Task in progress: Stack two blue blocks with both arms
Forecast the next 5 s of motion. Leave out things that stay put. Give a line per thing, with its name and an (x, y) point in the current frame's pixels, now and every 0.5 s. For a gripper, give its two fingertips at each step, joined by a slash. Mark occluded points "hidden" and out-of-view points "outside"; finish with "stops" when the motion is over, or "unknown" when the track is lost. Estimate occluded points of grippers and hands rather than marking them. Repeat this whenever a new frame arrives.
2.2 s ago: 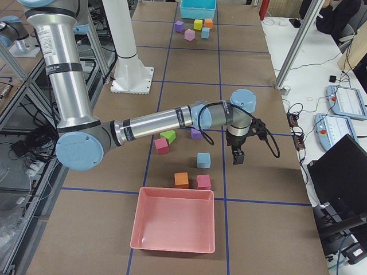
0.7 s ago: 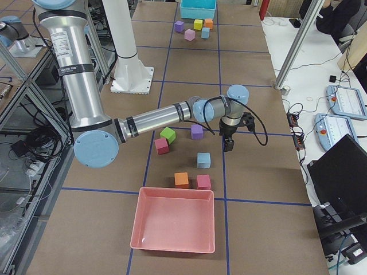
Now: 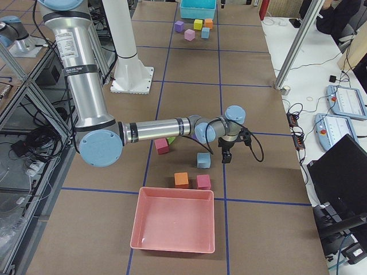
light blue block: (204, 160) (204, 160) (204, 160) (204, 160) (204, 160) (204, 160) (204, 161) (204, 161) (204, 161) (204, 161) (207, 145)
robot's left gripper: (223, 4)/(222, 8) (222, 10)/(221, 14) (217, 17)/(216, 20) (215, 20)/(214, 24) stops
robot's right gripper: (220, 147)/(224, 162) (218, 141)/(221, 156) (210, 144)/(213, 159) (207, 146)/(209, 161) (206, 152)/(208, 166) (205, 153)/(207, 167) (203, 153)/(205, 168) (202, 154)/(204, 169) (202, 157)/(203, 169) (202, 158)/(204, 167) (207, 146)/(209, 155)

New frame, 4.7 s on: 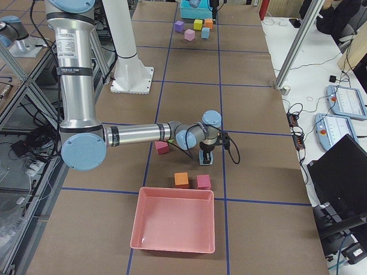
light blue block: (206, 158) (208, 134) (211, 110) (210, 92) (204, 88) (198, 84) (197, 79) (198, 75) (198, 77) stops
robot's left gripper: (215, 21)/(214, 24) (215, 21)/(215, 24) (212, 24)/(213, 28) (209, 28)/(209, 32) (208, 30)/(208, 35) stops
robot's right gripper: (204, 154)/(205, 163) (213, 132)/(214, 141) (215, 102)/(216, 110) (208, 89)/(208, 96) (202, 85)/(201, 91) (197, 83)/(196, 89) (198, 75)/(197, 81) (199, 74)/(198, 79) (197, 77)/(196, 82) stops

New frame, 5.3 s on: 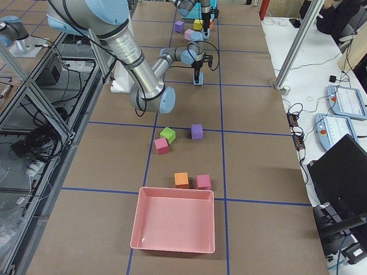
light blue block: (205, 33) (205, 33) (205, 34) (207, 33) (210, 33) (206, 42) (203, 52) (200, 60) (200, 63) (200, 67) (199, 69)
robot's left gripper: (208, 30)/(206, 35) (208, 30)/(206, 36) (208, 32)/(206, 36) (207, 32)/(205, 36) (211, 30)/(210, 33) (213, 31)/(213, 35) (204, 48)/(204, 53) (200, 56)/(199, 61) (201, 62)/(202, 67) (202, 64)/(202, 70) (201, 64)/(201, 71)
robot's right gripper: (198, 78)/(197, 83) (200, 73)/(199, 82) (209, 77)/(209, 87) (224, 98)/(226, 109) (238, 120)/(244, 134) (249, 145)/(257, 162) (251, 167)/(260, 187) (249, 175)/(256, 198) (247, 180)/(254, 203) stops

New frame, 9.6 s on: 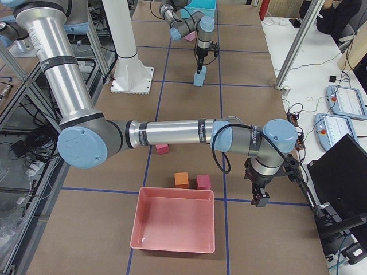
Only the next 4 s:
robot's left gripper: (199, 67)/(198, 74) (204, 58)/(203, 66) (217, 33)/(216, 39) (225, 10)/(223, 15) outside outside stops
robot's right gripper: (247, 179)/(254, 203) (247, 179)/(254, 202) (249, 177)/(255, 200) (250, 170)/(256, 192) (250, 162)/(257, 182) (251, 157)/(258, 178) stops

